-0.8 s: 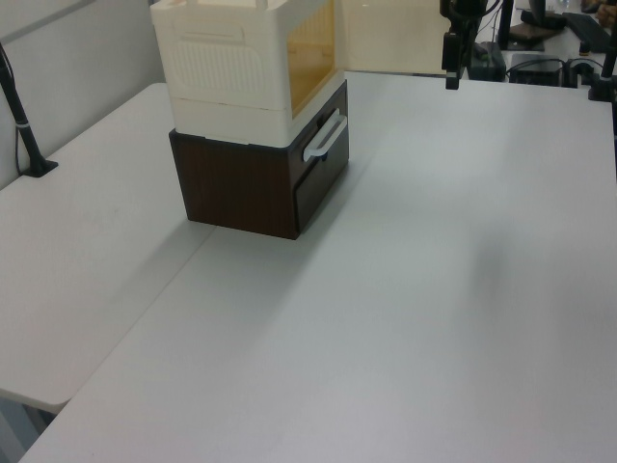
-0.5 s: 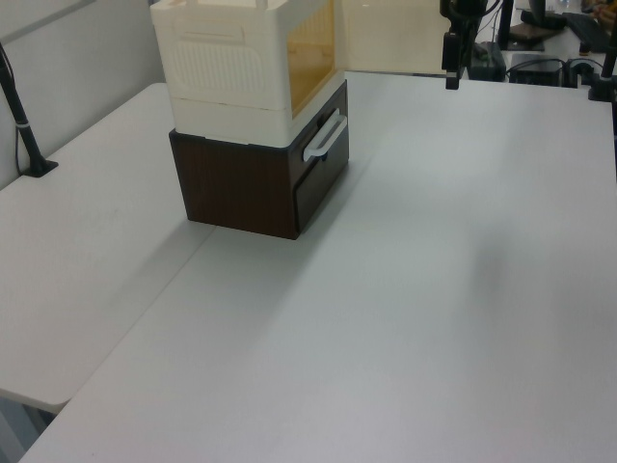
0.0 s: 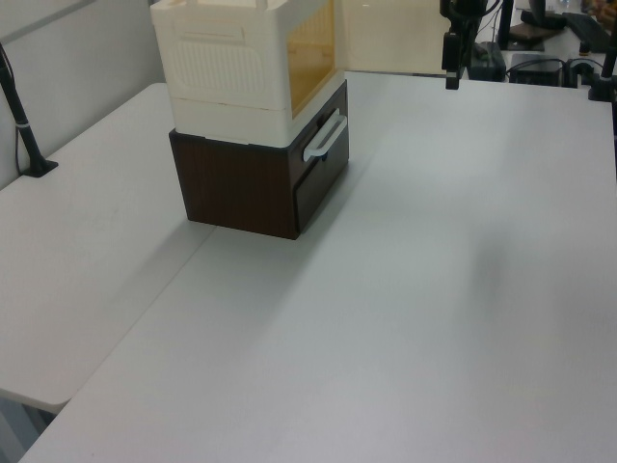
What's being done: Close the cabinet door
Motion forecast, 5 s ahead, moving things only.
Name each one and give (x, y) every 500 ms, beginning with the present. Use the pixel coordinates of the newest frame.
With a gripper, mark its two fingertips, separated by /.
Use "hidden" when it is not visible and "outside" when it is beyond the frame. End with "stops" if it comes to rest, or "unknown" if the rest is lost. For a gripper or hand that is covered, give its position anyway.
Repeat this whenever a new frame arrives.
cream cabinet door with orange handle: (403, 34) (403, 34) (403, 34) (403, 34) (403, 34) (403, 34) (403, 34) (402, 37) (381, 46) (348, 54) (319, 56)
gripper: (465, 67)/(453, 89) (464, 70)/(454, 90) (459, 83)/(458, 87) (459, 72)/(459, 72) (459, 22)/(458, 22) outside outside (449, 2)/(448, 2) (393, 18)/(392, 18) (363, 30)/(363, 30) (336, 34)/(336, 34)

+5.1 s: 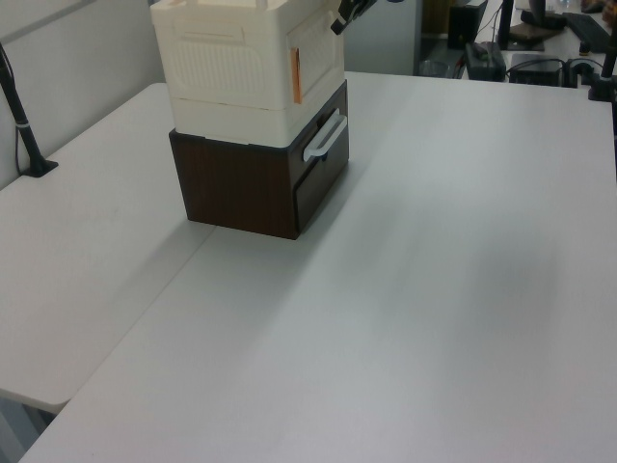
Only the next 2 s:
gripper: (336, 33)/(336, 34) (347, 49)/(347, 49) (417, 75)/(416, 75) (454, 68)/(452, 72) (460, 58)/(451, 77)

